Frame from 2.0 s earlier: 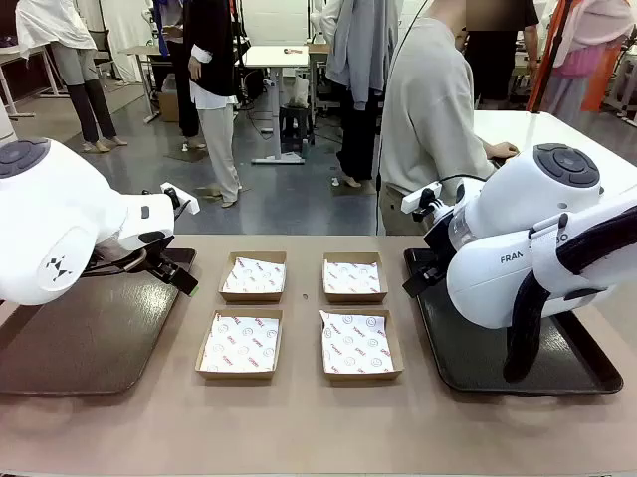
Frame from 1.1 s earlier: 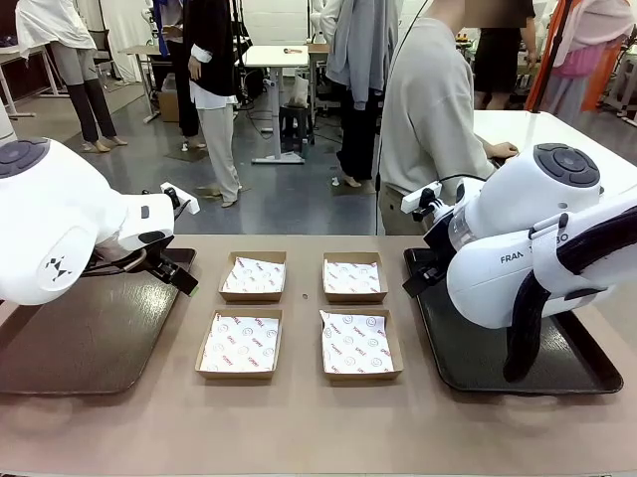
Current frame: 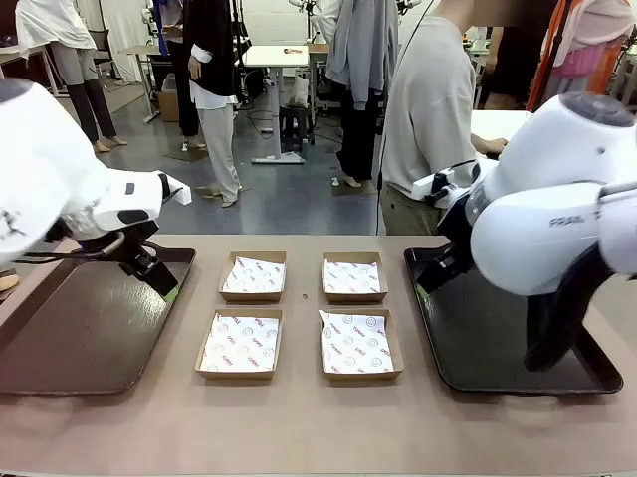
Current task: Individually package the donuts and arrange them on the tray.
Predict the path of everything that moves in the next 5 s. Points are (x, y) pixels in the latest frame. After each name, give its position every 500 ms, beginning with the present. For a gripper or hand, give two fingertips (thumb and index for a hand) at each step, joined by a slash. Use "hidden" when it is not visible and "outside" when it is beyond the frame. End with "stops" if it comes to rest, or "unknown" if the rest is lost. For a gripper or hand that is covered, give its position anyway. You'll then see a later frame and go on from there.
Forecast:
chocolate sprinkle donut: hidden hidden hidden (419, 157) (352, 156) (303, 158) (291, 171) (279, 183) (265, 194) (264, 199) (265, 194)
purple drizzled donut: hidden hidden hidden (459, 158) (392, 161) (345, 164) (337, 176) (329, 187) (318, 195) (317, 200) (317, 194)
red glazed donut: hidden (490, 164) (460, 157) (412, 144) (355, 143) (310, 145) (299, 155) (289, 165) (272, 174) stops
yellow sprinkle donut: hidden (502, 155) (484, 152) (448, 146) (392, 149) (349, 152) (342, 161) (334, 171) (320, 177) stops
small black serving tray: (518, 164) (510, 166) (485, 165) (440, 158) (374, 159) (327, 163) (317, 175) (308, 187) (295, 195) stops
hand on the left: (493, 164)/(498, 172) (484, 171)/(487, 181) (447, 162)/(447, 172) (384, 148)/(377, 155) (323, 144)/(315, 150) (277, 146)/(268, 152) (262, 157)/(253, 163) (247, 167)/(238, 173) (231, 179)/(222, 185) stops
hand on the right: (505, 142)/(510, 148) (513, 143)/(519, 148) (509, 146)/(517, 150) (483, 152)/(493, 156) (427, 159)/(435, 164) (385, 163)/(393, 168) (381, 172)/(390, 178) (378, 182)/(387, 189) (364, 186)/(374, 192) (363, 191)/(373, 197) (361, 185)/(370, 191)
robot's left gripper: (168, 297)/(135, 271) (139, 299)/(103, 277) (148, 291)/(111, 277) (99, 202)/(98, 240) (60, 196)/(69, 253) (31, 220)/(34, 275) (24, 233)/(24, 286) stops
robot's right gripper: (464, 270)/(428, 292) (494, 274)/(454, 295) (483, 278)/(443, 291) (525, 237)/(519, 207) (582, 245)/(620, 194) (585, 293)/(601, 245) (582, 298)/(592, 250) stops

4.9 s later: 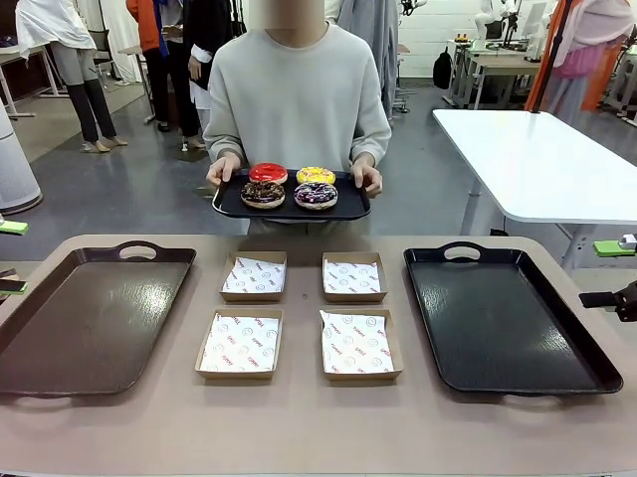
paper-lined cardboard box: (240, 344) (240, 344) (240, 344) (240, 344) (240, 344) (240, 344) (240, 344) (240, 344) (240, 344) (239, 345) (240, 329)
chocolate sprinkle donut: (263, 195) (274, 190) (279, 187) (281, 186) (284, 185) stops
purple drizzled donut: (316, 195) (324, 192) (328, 189) (330, 188) stops
red glazed donut: (268, 174) (279, 170) (284, 167) (286, 166) stops
yellow sprinkle donut: (316, 177) (324, 174) (328, 171) (331, 170) stops
small black serving tray: (292, 195) (303, 191) (307, 188) (309, 187) (312, 187) stops
hand on the left: (226, 180)/(217, 185) (238, 175)/(230, 180) (243, 173)/(235, 178) (246, 172)/(238, 177) (249, 172)/(241, 177) stops
hand on the right: (359, 186)/(369, 192) (365, 184)/(375, 189) (368, 180)/(378, 185) (371, 181)/(381, 185) (374, 182)/(383, 185) (379, 180)/(386, 185) stops
robot's left gripper: (25, 233)/(24, 287) (26, 234)/(25, 287) (95, 223)/(65, 264) (185, 267)/(136, 282) (215, 319)/(166, 320) (223, 340)/(176, 339) (221, 337)/(173, 337) (215, 341)/(187, 340) (219, 343)/(197, 342) (208, 344)/(208, 344) (205, 321)/(205, 321)

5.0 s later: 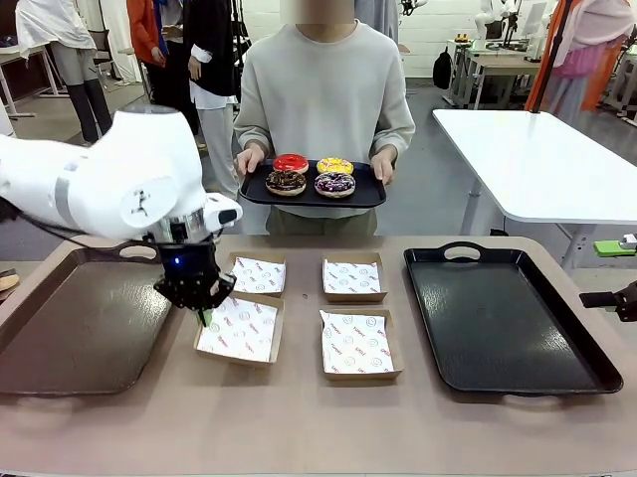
paper-lined cardboard box: (240, 329) (237, 281) (241, 267) (252, 242) (256, 236) (256, 236) (256, 236) (256, 238) (257, 240) (222, 236) (186, 232)
chocolate sprinkle donut: (286, 183) (288, 182) (289, 179) (289, 180) (288, 191) (277, 174) (262, 226) (262, 231) (263, 236) (230, 232) (198, 229)
hand on the left: (251, 170)/(243, 175) (255, 167)/(245, 173) (252, 157)/(238, 168) (288, 158)/(283, 167) (304, 183)/(306, 195) (294, 164)/(298, 175) (289, 220)/(277, 231) (267, 201)/(257, 209) (245, 182)/(237, 187) stops
robot's left gripper: (205, 321)/(205, 321) (198, 264)/(197, 264) (201, 266)/(200, 266) (219, 233)/(218, 233) (222, 232)/(222, 232) (222, 232)/(222, 232) (222, 232)/(222, 232) (222, 232)/(222, 232) (222, 231)/(222, 232) (222, 231)/(222, 232) (205, 214)/(204, 214)
robot's right gripper: (583, 298)/(594, 250) (583, 298)/(594, 250) (583, 298)/(594, 250) (584, 298)/(594, 250) (584, 298)/(594, 250) (584, 298)/(594, 250) (584, 298)/(594, 250) (584, 298)/(594, 250) (584, 298)/(594, 250) (584, 298)/(594, 250) (572, 281)/(570, 232)

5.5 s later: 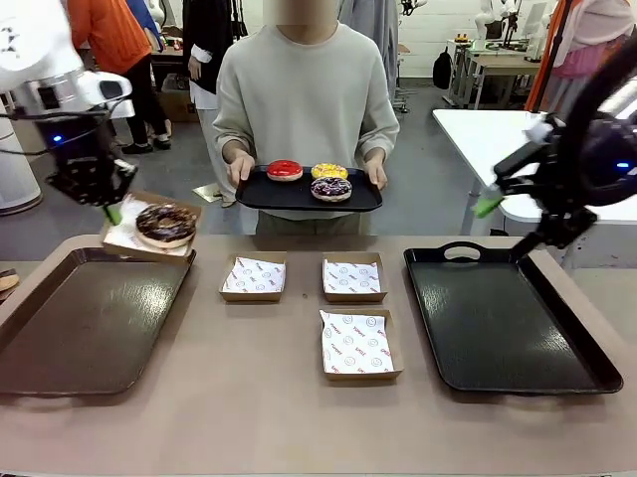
paper-lined cardboard box: (151, 229) (137, 249) (122, 269) (108, 289) (106, 303) (104, 316) (104, 328) (109, 331) (108, 334) (108, 336) (107, 339)
chocolate sprinkle donut: (165, 226) (152, 246) (138, 266) (124, 286) (123, 300) (121, 313) (121, 325) (125, 328) (125, 331) stops
purple drizzled donut: (331, 189) (335, 188) (339, 187) stops
red glazed donut: (285, 170) (289, 169) (294, 167) stops
yellow sprinkle donut: (329, 173) (334, 172) (338, 171) stops
small black serving tray: (309, 189) (313, 187) (317, 186) stops
hand on the left: (244, 179)/(236, 185) (249, 177)/(241, 183) (254, 176)/(246, 182) stops
hand on the right: (373, 182)/(381, 188) (378, 182)/(386, 187) (383, 181)/(390, 187) stops
robot's left gripper: (120, 219)/(119, 219) (78, 266)/(78, 266) (69, 282)/(68, 282) (69, 281)/(69, 281) (55, 304)/(54, 304) (58, 307)/(58, 307) (67, 322)/(67, 322) (74, 325)/(74, 325) (75, 330)/(75, 330) (75, 333)/(74, 333) (75, 339)/(74, 339)
robot's right gripper: (516, 254)/(480, 215) (447, 276)/(399, 253) (445, 284)/(397, 264) (445, 284)/(397, 264) (428, 307)/(373, 307) (414, 329)/(364, 322) (408, 348)/(358, 339) (409, 350)/(359, 341) (413, 352)/(363, 344) (420, 347)/(370, 346) (421, 346)/(372, 346)

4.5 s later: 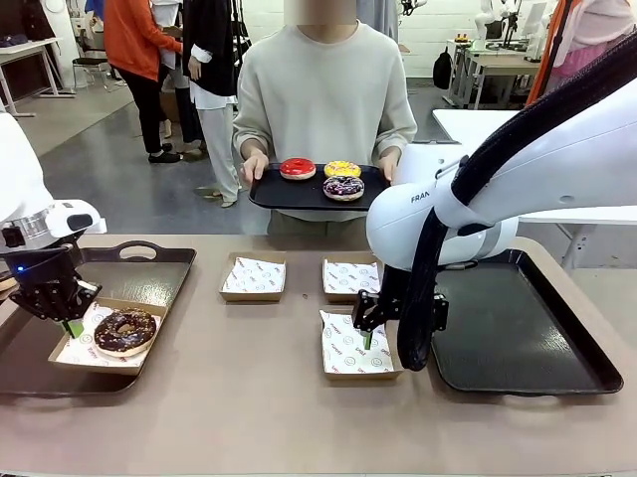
paper-lined cardboard box: (360, 344) (360, 344) (360, 344) (359, 345) (358, 345) (357, 346) (381, 302) (404, 257) (399, 217) (381, 201) (374, 203)
hand on the left: (258, 178)/(249, 184) (256, 177)/(247, 183) (256, 177)/(248, 183) (256, 177)/(248, 183) (256, 177)/(248, 183) (256, 177)/(248, 183) (257, 174)/(247, 180) (257, 172)/(247, 178) (258, 169)/(246, 177) (268, 162)/(260, 176) (332, 164)/(346, 161)
robot's left gripper: (75, 333)/(74, 333) (75, 339)/(74, 339) (70, 336)/(70, 336) (78, 339)/(62, 339) (85, 338)/(53, 339) (92, 335)/(44, 336) (100, 323)/(51, 331) (61, 248)/(36, 289) outside outside outside
robot's right gripper: (420, 347)/(370, 346) (421, 346)/(372, 346) (421, 348)/(372, 349) (404, 355)/(385, 356) (396, 356)/(392, 356) (395, 356)/(394, 356) (396, 342)/(395, 342) (453, 270)/(453, 270) (438, 217)/(437, 217) (416, 203)/(416, 203) (411, 203)/(411, 203)

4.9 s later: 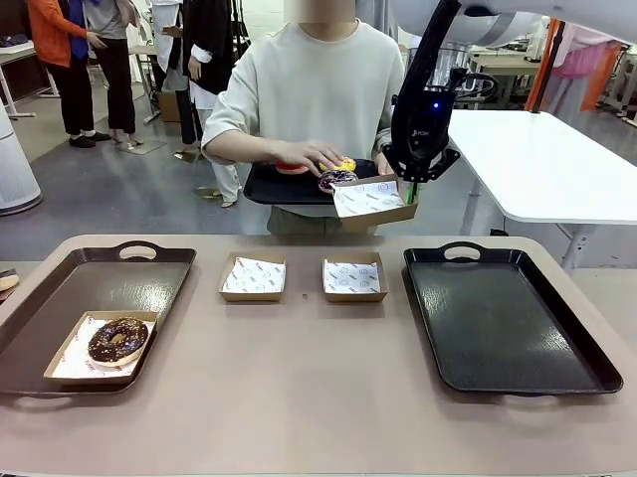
paper-lined cardboard box: (374, 203) (374, 202) (373, 201) (373, 204) (373, 203) (373, 203) (427, 197) (471, 234) (470, 277) (468, 294) (468, 300)
purple drizzled donut: (338, 182) (340, 161) (343, 146) (370, 198) (369, 199) (368, 199) (421, 193) (462, 232) (462, 275) (460, 292) (459, 298)
red glazed donut: (293, 163) (293, 162) (293, 163) (296, 168) (292, 171) (284, 174) (279, 174) (280, 172) (290, 169) (298, 166) (306, 165)
yellow sprinkle donut: (337, 165) (337, 165) (337, 165) (339, 168) (337, 170) (329, 173) (324, 175) (325, 173) (334, 171) (342, 169) (349, 168)
small black serving tray: (316, 182) (316, 181) (317, 181) (322, 185) (318, 188) (309, 190) (303, 191) (305, 189) (315, 186) (322, 183) (329, 182)
hand on the left: (330, 166)/(343, 164) (337, 157)/(354, 151) (343, 150)/(366, 141) (387, 182)/(395, 195) (312, 152)/(324, 150) (254, 174)/(250, 178) (238, 182)/(230, 188) (239, 181)/(231, 187) (250, 177)/(242, 183) (259, 173)/(251, 179) (267, 171)/(259, 176)
hand on the right: (382, 174)/(389, 181) (382, 173)/(389, 180) (382, 173)/(389, 180) (384, 173)/(392, 180) (383, 175)/(390, 182) (374, 177)/(382, 183) (370, 181)/(378, 186) (371, 180)/(379, 186) (380, 179)/(387, 184) (387, 177)/(394, 183) (393, 177)/(400, 183)
robot's left gripper: outside outside outside outside outside outside (29, 197)/(18, 245) (132, 178)/(102, 212) (188, 212)/(150, 229) (214, 241)/(174, 247) (238, 259)/(198, 259)
robot's right gripper: (412, 203)/(411, 203) (411, 202)/(410, 202) (411, 202)/(410, 202) (411, 202)/(410, 202) (411, 202)/(410, 202) (411, 202)/(410, 202) (459, 193)/(459, 193) (518, 241)/(517, 241) (511, 284)/(511, 284) (509, 308)/(509, 308) (509, 307)/(508, 306)

